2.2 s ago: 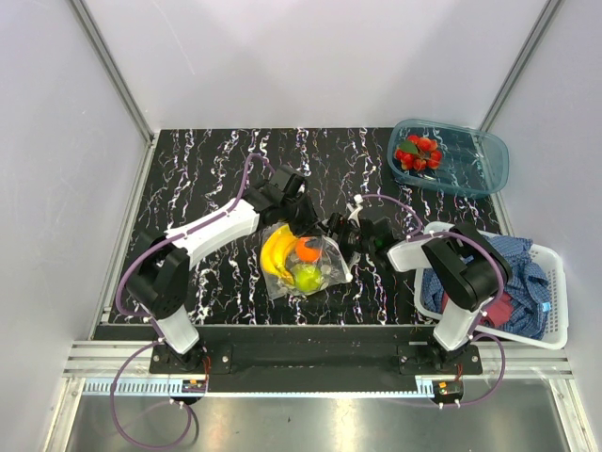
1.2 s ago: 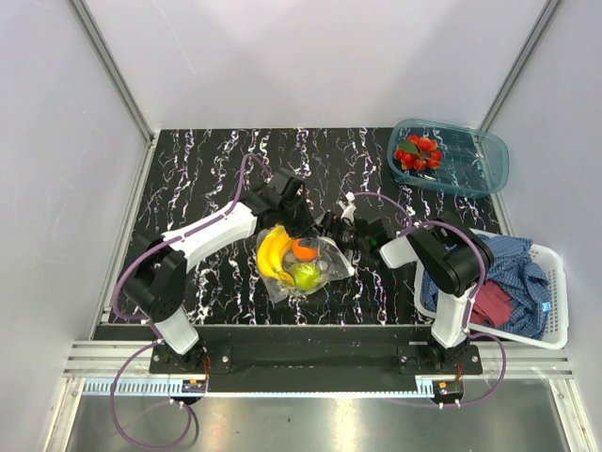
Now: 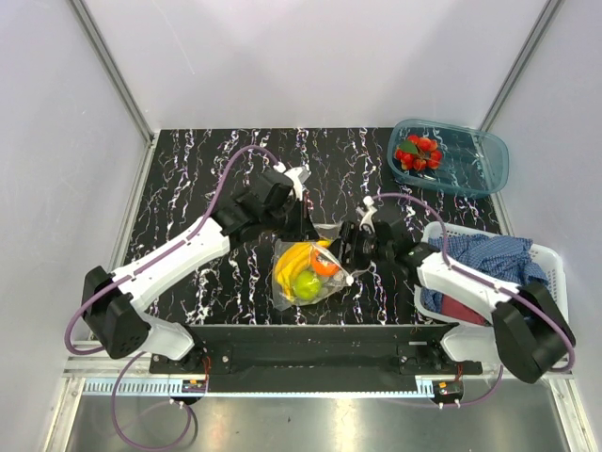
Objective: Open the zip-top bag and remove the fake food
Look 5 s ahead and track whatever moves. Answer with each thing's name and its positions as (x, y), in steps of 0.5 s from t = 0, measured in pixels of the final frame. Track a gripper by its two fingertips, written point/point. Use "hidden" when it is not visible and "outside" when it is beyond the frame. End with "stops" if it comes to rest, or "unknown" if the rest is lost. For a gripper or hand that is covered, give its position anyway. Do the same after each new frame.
clear dotted zip-top bag: (312, 266) (314, 262) (313, 260) (311, 258) (312, 252) (318, 250) (328, 252) (334, 254) (334, 255) (331, 261) (329, 268)
fake orange: (325, 263) (365, 206) (417, 167) (444, 167) (446, 173) hidden (464, 181) (467, 180) stops
green fake fruit: (306, 284) (304, 283) (300, 282) (296, 280) (296, 273) (304, 268) (319, 266) (328, 268) (324, 274) (319, 279) (320, 284)
yellow fake banana bunch: (294, 265) (293, 265) (294, 262) (293, 259) (294, 253) (303, 248) (314, 246) (319, 247) (313, 252) (306, 258) (303, 264)
robot's left gripper: (317, 237)/(317, 237) (311, 233)/(311, 233) (310, 241)/(310, 241) (302, 230)/(302, 230) (307, 227)/(307, 227) (324, 219)/(324, 219) (341, 218)/(341, 218) (357, 225)/(357, 225) (362, 231)/(362, 231) (360, 236)/(360, 236) (350, 249)/(350, 249)
robot's right gripper: (320, 258)/(335, 262) (336, 219)/(355, 223) (416, 154)/(435, 166) (434, 159)/(449, 174) (430, 174)/(454, 191) (356, 209)/(371, 212) (342, 248)/(351, 252) (330, 259)/(346, 268) (326, 261)/(342, 273) (314, 265)/(331, 276) (314, 272)/(325, 280)

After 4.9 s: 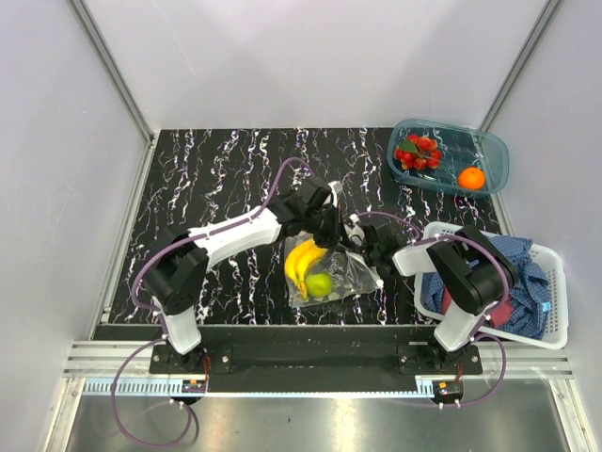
clear dotted zip-top bag: (330, 268) (330, 265) (337, 252) (331, 247) (331, 241) (330, 254) (326, 252) (318, 250) (314, 252) (315, 249) (317, 248)
green fake fruit: (319, 284) (322, 280) (331, 260) (333, 256) (327, 260) (334, 246) (342, 222) (394, 177) (442, 169) (447, 174) (447, 177)
yellow fake banana bunch: (303, 263) (304, 264) (312, 256) (315, 251) (312, 251) (304, 264) (307, 259) (306, 258) (305, 262) (303, 260) (301, 259)
robot's left gripper: (351, 248)/(351, 248) (340, 251)/(340, 251) (334, 234)/(334, 234) (315, 236)/(315, 236) (317, 224)/(317, 224) (321, 237)/(321, 237) (307, 237)/(307, 237) (296, 240)/(296, 240) (289, 239)/(289, 239) (292, 237)/(292, 237) (300, 227)/(300, 227)
robot's right gripper: (313, 272)/(325, 280) (317, 268)/(330, 275) (327, 247)/(343, 252) (325, 244)/(341, 248) (318, 251)/(335, 255) (322, 236)/(341, 240) (333, 211)/(352, 215) (399, 152)/(417, 162) (440, 160)/(457, 169) (432, 165)/(458, 178) (364, 192)/(390, 198)

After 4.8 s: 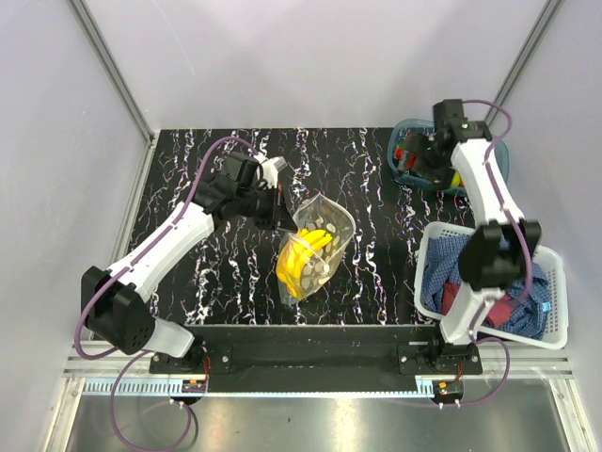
clear dotted zip-top bag: (315, 247) (320, 251) (325, 254) (325, 255) (323, 259) (320, 265) (317, 268) (314, 268) stops
yellow fake banana bunch: (300, 258) (302, 259) (303, 260) (303, 260) (302, 266) (303, 269) (301, 272) stops
robot's left gripper: (297, 229)/(297, 229) (313, 230)/(313, 230) (324, 230)/(324, 230) (332, 228)/(332, 228) (334, 229)/(334, 229) (334, 230)/(334, 230) (333, 234)/(333, 234) (320, 233)/(320, 233) (317, 238)/(317, 238) (324, 236)/(324, 236) (326, 235)/(326, 235)
robot's right gripper: (400, 177)/(427, 188) (347, 206)/(361, 211) (334, 228)/(342, 234) (326, 229)/(335, 237) (320, 229)/(331, 241) (316, 233)/(326, 244) (315, 237)/(315, 237) (320, 228)/(320, 228) (316, 235)/(317, 236) (301, 238)/(314, 249) (297, 244)/(310, 257)

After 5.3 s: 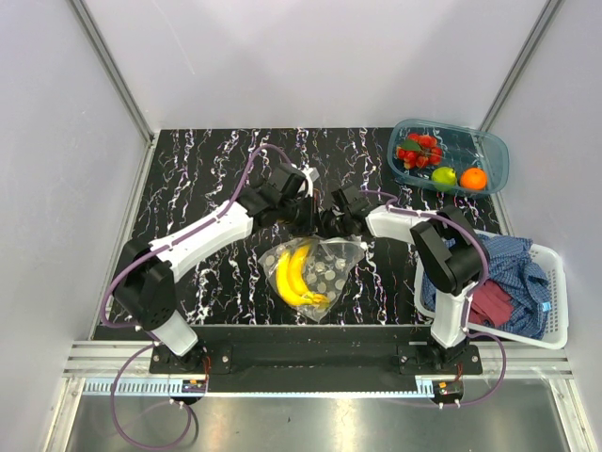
clear dotted zip-top bag: (311, 272) (310, 269) (310, 261) (324, 249) (325, 259) (325, 265) (325, 267) (311, 251) (284, 233) (271, 230) (273, 226)
yellow fake banana bunch: (297, 276) (299, 274) (306, 264) (305, 236) (312, 249) (309, 246) (305, 223) (326, 178) (387, 135) (426, 154) (439, 162)
robot's left gripper: (326, 237)/(326, 237) (311, 234)/(311, 234) (302, 240)/(302, 240) (296, 243)/(296, 243) (290, 238)/(290, 238) (292, 238)/(292, 238) (295, 244)/(295, 244) (289, 242)/(289, 242) (264, 214)/(264, 214) (255, 210)/(255, 210) (258, 209)/(258, 209)
robot's right gripper: (299, 247)/(306, 254) (303, 242)/(309, 247) (308, 232)/(314, 235) (316, 207)/(322, 211) (323, 225)/(328, 228) (314, 238)/(317, 237) (313, 202)/(316, 202) (317, 140)/(318, 146) (407, 97)/(407, 104) (454, 132)/(454, 140) (468, 149)/(468, 156)

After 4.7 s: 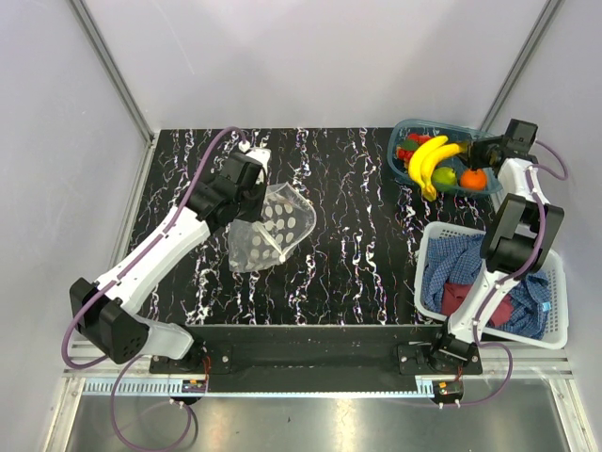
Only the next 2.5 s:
clear dotted zip-top bag: (270, 228) (276, 224) (278, 222) (280, 220) stops
green fake fruit: (443, 178) (443, 177) (442, 174) (452, 175) (458, 175) (459, 174)
yellow fake banana bunch: (433, 164) (443, 161) (450, 147) (461, 150) (468, 151) (469, 151)
robot's left gripper: (257, 210)/(257, 210) (260, 205)/(260, 205) (261, 204)/(261, 204) (262, 202)/(262, 202) (264, 193)/(264, 193) (260, 186)/(292, 188)
robot's right gripper: (459, 146)/(459, 153) (471, 146)/(470, 153) (479, 140)/(477, 147) (486, 133)/(477, 157) (428, 136)/(442, 162) (365, 198)/(391, 213)

